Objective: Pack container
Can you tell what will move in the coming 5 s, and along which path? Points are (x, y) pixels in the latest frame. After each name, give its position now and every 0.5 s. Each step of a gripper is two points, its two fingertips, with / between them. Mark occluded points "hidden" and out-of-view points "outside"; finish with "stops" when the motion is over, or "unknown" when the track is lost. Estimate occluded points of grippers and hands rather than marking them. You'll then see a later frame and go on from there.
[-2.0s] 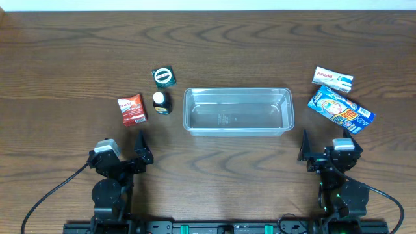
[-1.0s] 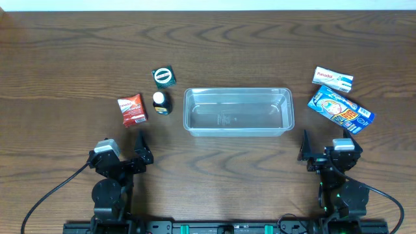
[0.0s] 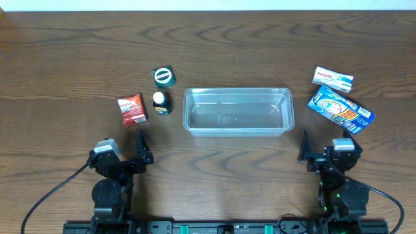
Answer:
blue medicine box: (341, 109) (341, 109) (341, 109) (341, 109) (341, 109) (341, 109) (340, 109) (338, 110) (335, 110) (333, 111) (337, 97)
robot's right gripper: (304, 130)/(341, 130) (305, 130)/(341, 130) (305, 126)/(342, 125) (308, 87)/(346, 86) (293, 82)/(325, 81) (340, 81)/(358, 113) (342, 86)/(351, 118) (333, 92)/(343, 119) (333, 102)/(340, 113) (334, 107)/(338, 110) (337, 94)/(339, 95)

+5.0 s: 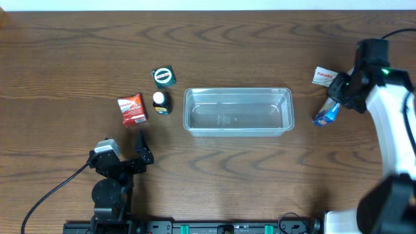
blue medicine box: (337, 97) (310, 83) (276, 93) (264, 91) (265, 102) (258, 109) (256, 108) (258, 108) (261, 109) (260, 109) (259, 112)
robot's right gripper: (337, 94)/(339, 95) (307, 85)/(307, 85) (274, 94)/(274, 94) (263, 94)/(263, 94) (274, 98)/(274, 98) (262, 108)/(262, 108) (252, 102)/(252, 102) (258, 104)/(258, 104) (260, 104)/(260, 104) (259, 101)/(260, 110) (255, 104)/(257, 114)

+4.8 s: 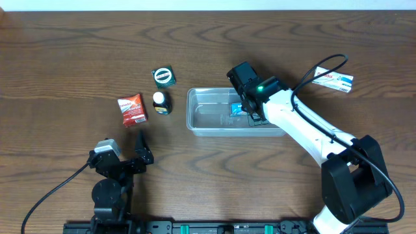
robot's right gripper: (258, 101)/(259, 111) (259, 105)/(260, 115) (264, 95)/(273, 111) (244, 105)/(270, 105) (281, 78)/(315, 85) (314, 63)/(342, 76) (319, 53)/(351, 47) (317, 71)/(343, 60) (319, 77)/(346, 67) (317, 80)/(343, 71) (314, 86)/(340, 78)

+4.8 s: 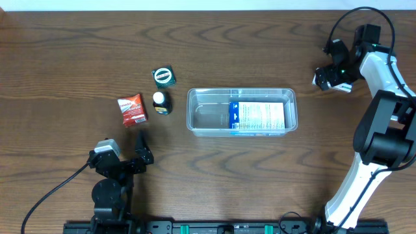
white Panadol box: (332, 81) (331, 84) (330, 88) (321, 85) (298, 73) (274, 86) (267, 100) (267, 111) (267, 116) stops
robot's right gripper: (316, 82)/(342, 73) (315, 87)/(339, 81) (318, 90)/(332, 90) (323, 94)/(334, 95) (306, 69)/(318, 68) (268, 94)/(278, 85) (264, 107)/(271, 96) (260, 114)/(263, 102) (264, 114)/(267, 100) (252, 116)/(262, 84) (329, 57)/(376, 55)

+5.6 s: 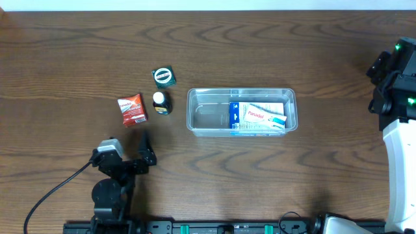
red Panadol box: (132, 110) (132, 110) (132, 110) (132, 110) (131, 109) (131, 108) (141, 99) (195, 82) (224, 90) hidden hidden
robot's left gripper: (115, 137)/(146, 132) (96, 122)/(134, 113) (108, 84)/(142, 78) (116, 105)/(145, 95) (119, 121)/(145, 110) (126, 121)/(142, 114) (127, 100)/(145, 96) (189, 93)/(210, 100) (215, 109)/(234, 110) (209, 117)/(228, 117) (208, 117)/(227, 116)

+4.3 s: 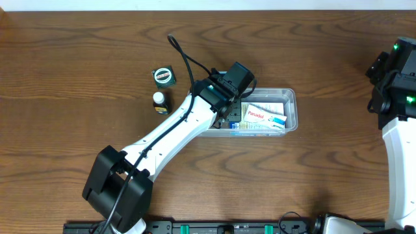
robot's left gripper: (213, 112)/(233, 112) (208, 118)/(227, 117) (207, 121)/(226, 121) (208, 123)/(226, 123) (208, 123)/(226, 122) (208, 126)/(225, 124) (206, 125)/(228, 124) (204, 124)/(228, 124) (194, 93)/(225, 93) (126, 41)/(158, 32) (145, 65)/(171, 58)

